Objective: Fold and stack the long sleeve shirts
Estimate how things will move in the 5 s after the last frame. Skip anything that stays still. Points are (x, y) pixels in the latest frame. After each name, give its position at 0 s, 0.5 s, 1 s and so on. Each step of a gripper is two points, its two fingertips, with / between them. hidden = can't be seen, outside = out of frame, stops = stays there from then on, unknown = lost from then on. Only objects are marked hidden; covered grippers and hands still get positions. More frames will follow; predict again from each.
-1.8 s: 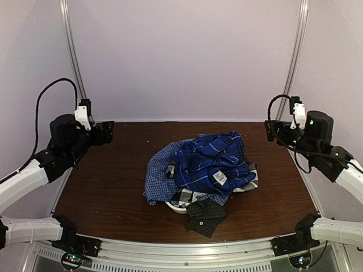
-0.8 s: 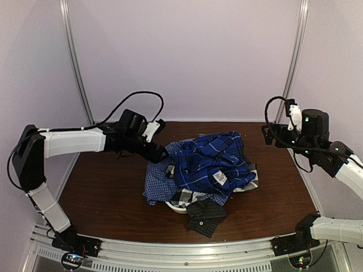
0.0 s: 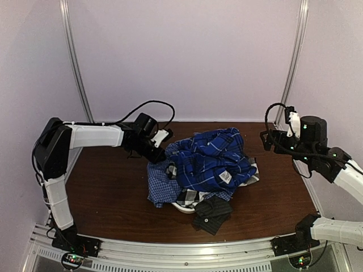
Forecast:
blue plaid shirt: (212, 160) (157, 135) (116, 123) (113, 119) (111, 117) (111, 117) (120, 97) (161, 135) (194, 167) stops
white laundry basket: (200, 177) (152, 158) (113, 146) (108, 143) (105, 141) stops
light blue small-check shirt: (175, 175) (135, 163) (106, 152) (99, 145) (95, 141) stops
black and white checkered shirt: (209, 180) (159, 155) (120, 140) (115, 135) (112, 131) (112, 131) (110, 129) (110, 127) stops
dark grey striped shirt: (212, 214) (181, 178) (146, 154) (138, 149) (133, 146) (133, 146) (133, 146) hidden hidden hidden hidden
left gripper: (166, 158)/(163, 160) (120, 151)/(119, 153) (89, 145)/(88, 147) (81, 124)/(81, 132) (86, 110)/(86, 123) (110, 120)/(107, 129) (147, 72)/(146, 75) (188, 111)/(184, 117) (204, 151)/(197, 161) (172, 162)/(167, 176) (172, 175)/(168, 183)
right gripper: (260, 134)/(265, 150) (256, 138)/(262, 152) (249, 139)/(256, 153) (248, 139)/(255, 153) (248, 139)/(255, 153) (248, 141)/(255, 155) (251, 141)/(259, 155) (257, 140)/(264, 154) (251, 147)/(258, 160) (224, 164)/(234, 175) (223, 165)/(232, 175)

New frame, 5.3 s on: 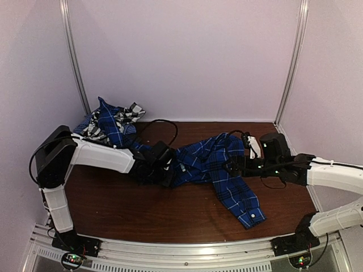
blue plaid shirt: (194, 167) (198, 165) (201, 167) (201, 168) (201, 168) (201, 168) (202, 168) (211, 169) (219, 176) (221, 179) (220, 170)
left gripper: (172, 182)/(170, 186) (211, 153)/(210, 155) (226, 157)/(219, 167) (171, 142)/(163, 153) (145, 134)/(142, 147) (138, 132)/(136, 146) (137, 135)/(134, 146) (143, 140)/(134, 151) (158, 156)/(148, 166) (171, 164)/(166, 171) (168, 147)/(166, 151)
right gripper: (223, 165)/(232, 176) (229, 164)/(238, 175) (237, 157)/(245, 173) (217, 164)/(224, 176) (171, 178)/(180, 189) (170, 186)/(177, 192) (197, 176)/(200, 180) (248, 151)/(249, 154) (252, 158)/(254, 160) (251, 166)/(252, 168) (251, 154)/(252, 156)

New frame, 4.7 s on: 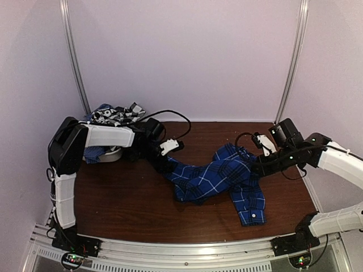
blue plaid shirt: (222, 179) (218, 162) (214, 142) (209, 123) (201, 121) (200, 132) (210, 162) (214, 175) (218, 187) (218, 190) (218, 192)
left gripper: (174, 168)/(171, 172) (163, 129)/(161, 132) (150, 86)/(150, 89) (138, 44)/(138, 46) (137, 33)/(137, 35) (159, 48)/(159, 50) (215, 107)/(214, 110) (222, 163)/(219, 167) (225, 214)/(220, 220) (202, 193)/(194, 201) (180, 175)/(170, 184)
right gripper: (250, 169)/(251, 171) (253, 141)/(253, 144) (254, 110)/(255, 112) (252, 80)/(253, 82) (252, 80)/(252, 82) (254, 99)/(254, 102) (261, 143)/(261, 146) (266, 144)/(267, 146) (270, 145)/(272, 147) (255, 154)/(260, 160) (239, 164)/(247, 173)

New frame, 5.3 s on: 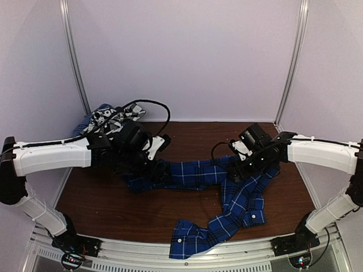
blue plaid shirt: (218, 192) (218, 192) (218, 192) (215, 189) (213, 186) (213, 186) (213, 186) (207, 182) (200, 174) (192, 172) (187, 170)
left gripper: (170, 173)/(161, 183) (162, 177)/(153, 186) (155, 176)/(146, 186) (147, 184)/(140, 193) (139, 191)/(134, 198) (142, 185)/(139, 192) (143, 180)/(142, 183) (146, 148)/(146, 151) (150, 120)/(150, 122) (139, 117)/(139, 119) (132, 114)/(132, 117)
right gripper: (227, 172)/(236, 182) (226, 182)/(233, 191) (231, 186)/(234, 189) (232, 174)/(234, 176) (232, 162)/(234, 164) (231, 162)/(233, 164) (231, 163)/(233, 165) (237, 170)/(239, 172) (241, 166)/(243, 168) (244, 171)/(247, 176) (243, 174)/(247, 181)

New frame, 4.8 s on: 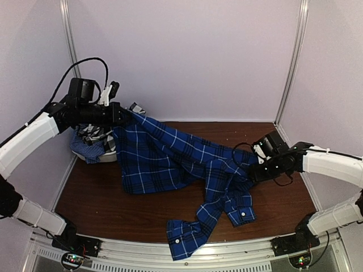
blue plaid shirt: (187, 171) (187, 170) (187, 169) (188, 167) (200, 146) (201, 131) (198, 137) (199, 132) (207, 114) (216, 107) (216, 152)
left gripper: (132, 115)/(132, 117) (133, 113)/(133, 115) (134, 111)/(134, 114) (135, 110)/(135, 113) (129, 104)/(129, 107) (126, 90)/(126, 92) (126, 86)/(126, 88) (131, 79)/(131, 82) (129, 72)/(129, 74) (94, 71)/(94, 74) (117, 86)/(117, 89)
right gripper: (246, 174)/(251, 182) (235, 173)/(239, 179) (225, 172)/(228, 176) (226, 168)/(228, 171) (248, 105)/(248, 108) (259, 82)/(259, 85) (261, 83)/(261, 85) (262, 74)/(262, 76) (277, 56)/(277, 58) (320, 53)/(320, 55) (305, 70)/(305, 73)

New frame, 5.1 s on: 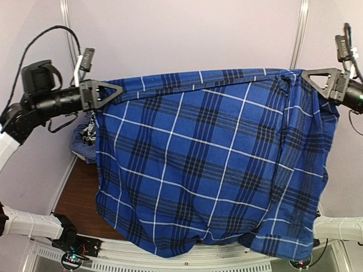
blue plaid shirt: (216, 160) (200, 183) (199, 177) (198, 171) (190, 176) (188, 184) (184, 181) (183, 180) (183, 180) (195, 154) (213, 113)
left gripper: (122, 88)/(122, 91) (157, 136)/(156, 138) (160, 135)/(159, 137) (154, 130)/(153, 133) (144, 124)/(144, 126) (140, 146)/(139, 148) (148, 128)/(147, 131) (149, 124)/(148, 126) (149, 122)/(148, 124) (139, 108)/(139, 110) (133, 88)/(133, 90)
right gripper: (302, 73)/(302, 76) (238, 123)/(239, 125) (228, 126)/(229, 128) (231, 128)/(232, 130) (234, 156)/(235, 158) (230, 176)/(233, 179) (223, 178)/(231, 188) (223, 184)/(232, 193) (226, 182)/(230, 187) (242, 116)/(244, 119) (269, 41)/(269, 44)

